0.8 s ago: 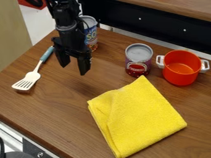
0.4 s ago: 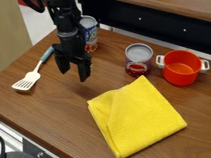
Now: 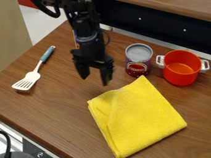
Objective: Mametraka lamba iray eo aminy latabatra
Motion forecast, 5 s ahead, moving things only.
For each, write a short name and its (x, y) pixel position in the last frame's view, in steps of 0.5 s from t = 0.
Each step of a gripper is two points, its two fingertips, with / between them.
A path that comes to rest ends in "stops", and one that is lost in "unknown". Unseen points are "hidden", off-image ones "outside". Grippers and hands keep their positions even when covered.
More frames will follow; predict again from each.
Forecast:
yellow folded cloth: (135, 116) (135, 116) (135, 116) (135, 116) (133, 115) (119, 105) (95, 94) (79, 92) (72, 95) (70, 97) (70, 97)
black robot gripper: (84, 79)/(105, 85) (110, 92)/(124, 97) (137, 106)/(143, 108) (144, 112)/(147, 114) (137, 116)/(139, 117) (121, 108)/(123, 109) (97, 97)/(99, 98) (81, 94)/(83, 95) (75, 90)/(77, 91) (73, 82)/(75, 82) (77, 78)/(79, 78)

